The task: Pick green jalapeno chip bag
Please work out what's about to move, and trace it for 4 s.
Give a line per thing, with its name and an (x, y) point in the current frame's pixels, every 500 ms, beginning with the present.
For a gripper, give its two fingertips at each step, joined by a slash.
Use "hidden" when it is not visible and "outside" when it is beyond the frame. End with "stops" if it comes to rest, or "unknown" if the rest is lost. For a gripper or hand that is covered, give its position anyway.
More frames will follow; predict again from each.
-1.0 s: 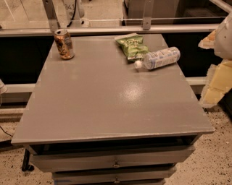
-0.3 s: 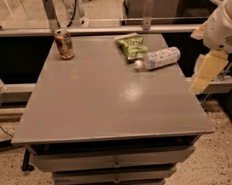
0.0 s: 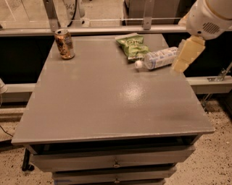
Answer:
green jalapeno chip bag: (133, 47) (133, 47) (133, 47) (133, 47) (133, 47) (133, 47) (134, 46) (133, 44) (130, 42)
robot gripper with yellow fingers: (174, 73)/(179, 24) (150, 59)/(161, 18) (132, 53)/(145, 23) (127, 52)/(142, 26) (126, 54)/(141, 30) (126, 58)/(139, 35) (127, 59)/(137, 41) (128, 55)/(135, 44) (128, 47)/(133, 39)

